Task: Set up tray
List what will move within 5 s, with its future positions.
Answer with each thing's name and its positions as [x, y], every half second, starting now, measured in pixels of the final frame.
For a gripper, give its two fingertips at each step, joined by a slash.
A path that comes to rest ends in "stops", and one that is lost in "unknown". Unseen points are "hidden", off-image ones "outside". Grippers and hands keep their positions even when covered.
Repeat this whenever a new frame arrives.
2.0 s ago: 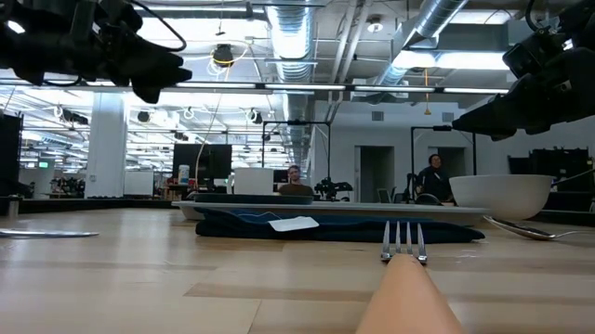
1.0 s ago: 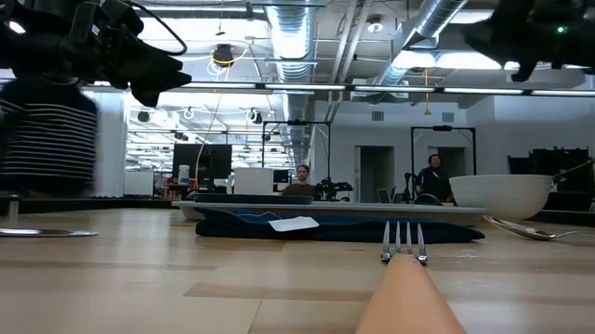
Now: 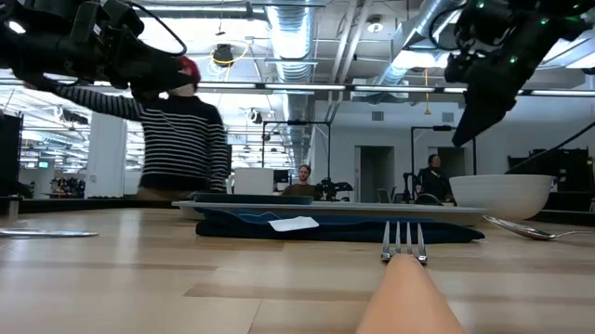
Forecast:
white bowl: [501, 196] [501, 196] [499, 195] [497, 194] [484, 185] [443, 157] [331, 123] [294, 143] [263, 160] [260, 166] [264, 179]
robot's left gripper: [191, 77]/[183, 66] [191, 77]/[183, 66] [190, 81]/[182, 70] [190, 81]/[182, 70] [190, 82]/[182, 71] [190, 82]/[182, 71] [190, 83]/[184, 72] [190, 88]/[184, 77] stops
robot's right gripper: [453, 144]/[454, 146] [454, 169]/[459, 168] [458, 181]/[465, 179] [473, 211]/[476, 206] [484, 206]/[484, 206] [430, 167]/[430, 167] [327, 132]/[327, 132] [281, 160]/[280, 160] [259, 173]/[259, 172] [257, 177]/[257, 177] [261, 191]/[261, 190]

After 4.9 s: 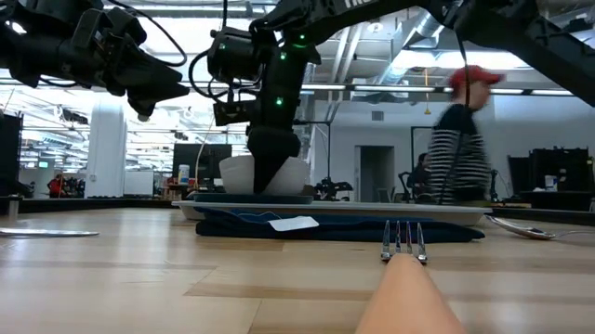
robot's left gripper: [189, 89]/[182, 78] [188, 90]/[182, 79] [188, 90]/[182, 79] [188, 90]/[182, 79] [188, 93]/[181, 82] [186, 100]/[179, 89] [172, 137]/[167, 132] [170, 141]/[166, 136] [160, 155]/[156, 149] [162, 149]/[156, 144] [164, 143]/[157, 136]
robot's right gripper: [260, 191]/[259, 190] [257, 190]/[257, 189] [253, 189]/[253, 188] [257, 187]/[256, 182] [269, 169]/[265, 162] [322, 145]/[319, 144] [333, 76]/[329, 81] [360, 37]/[356, 46] [294, 33]/[301, 37] [392, 78]/[393, 77] [413, 69]/[417, 80]

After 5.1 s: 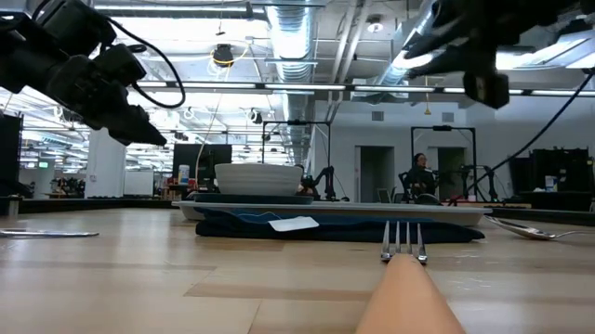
dark blue cloth napkin: [335, 227] [335, 227] [335, 227] [329, 227] [332, 225] [360, 209] [397, 188] [398, 182] [379, 183] [367, 184] [382, 183]
robot's right gripper: [405, 64]/[409, 77] [403, 165]/[410, 178] [402, 211]/[410, 216] [401, 256]/[407, 253] [401, 240]/[402, 240] [417, 199]/[417, 199] [442, 145]/[442, 145] [414, 134]/[414, 134] [372, 153]/[372, 153] [377, 162]/[377, 162] [385, 161]/[385, 161]

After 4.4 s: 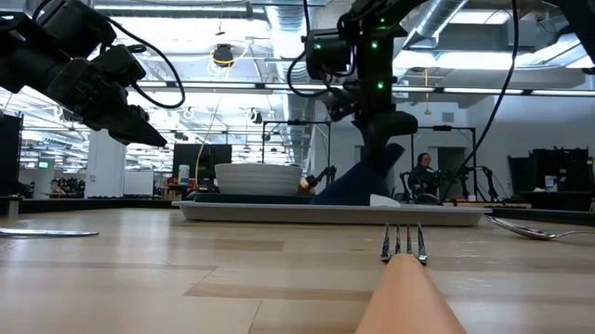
dark blue cloth napkin: [363, 184] [379, 183] [394, 183] [391, 186] [377, 193] [366, 198] hidden hidden hidden hidden hidden
robot's left gripper: [166, 142]/[158, 136] [168, 139]/[161, 133] [176, 130]/[172, 125] [176, 131]/[172, 126] [174, 134]/[171, 128] [176, 135]/[174, 131] [176, 135]/[175, 132] [175, 136]/[175, 132] [174, 138]/[173, 134] [177, 133]/[174, 128] [179, 123]/[172, 116]
robot's right gripper: [373, 162]/[373, 162] [381, 161]/[381, 161] [397, 156]/[397, 156] [407, 151]/[407, 151] [379, 160]/[378, 159] [368, 185]/[366, 184] [366, 185]/[362, 182] [368, 167]/[365, 164] [428, 157]/[429, 156] [506, 168]/[505, 166] [568, 164]/[566, 165]

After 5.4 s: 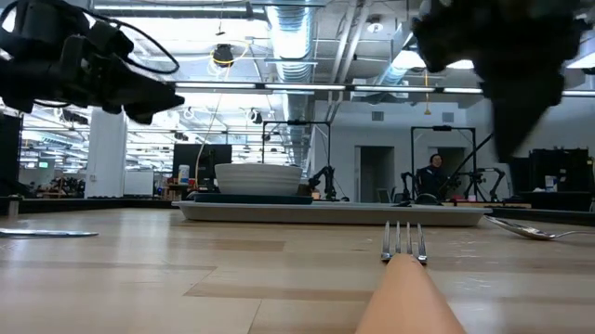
robot's left gripper: [184, 98]/[175, 90] [191, 61]/[183, 52] [221, 95]/[214, 85] [233, 109]/[224, 99] [234, 111]/[224, 100] [235, 109]/[225, 98] [202, 69]/[175, 54] [197, 58]/[165, 43] [198, 84]/[169, 71] stops
robot's right gripper: [502, 156]/[504, 159] [460, 114]/[463, 123] [533, 170]/[535, 171] [551, 171]/[554, 171] [559, 172]/[560, 172] [512, 180]/[517, 182] [401, 99]/[406, 110] [387, 57]/[393, 71] [395, 151]/[402, 161] [410, 196]/[414, 202] [399, 196]/[403, 202]

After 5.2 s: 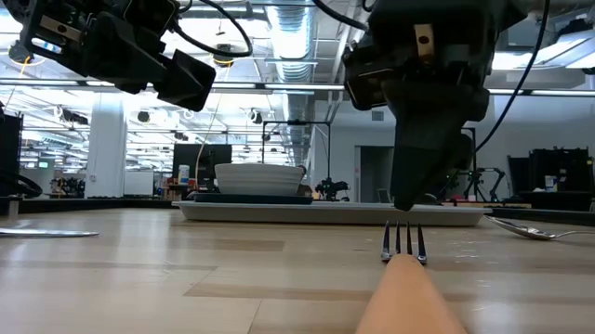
fork with orange handle: [407, 288] [407, 288] [407, 288] [406, 289] [395, 291] [377, 291] [372, 291] [380, 276] [393, 242] [405, 208] [413, 183]
robot's left gripper: [196, 88]/[166, 76] [195, 88]/[166, 77] [200, 96]/[172, 85] [200, 96]/[173, 86] [200, 98]/[173, 88] [202, 99]/[175, 90] [202, 99]/[175, 90] [202, 99]/[175, 90] [202, 98]/[176, 89] [205, 94]/[178, 86] [208, 96]/[183, 87]
robot's right gripper: [400, 194]/[403, 203] [401, 189]/[406, 209] [404, 243]/[409, 258] [409, 248]/[415, 261] [415, 242]/[419, 257] [416, 248]/[418, 256] [409, 245]/[411, 250] [412, 238]/[413, 240] [430, 182]/[430, 183] [417, 153]/[417, 153] [393, 137]/[393, 137]

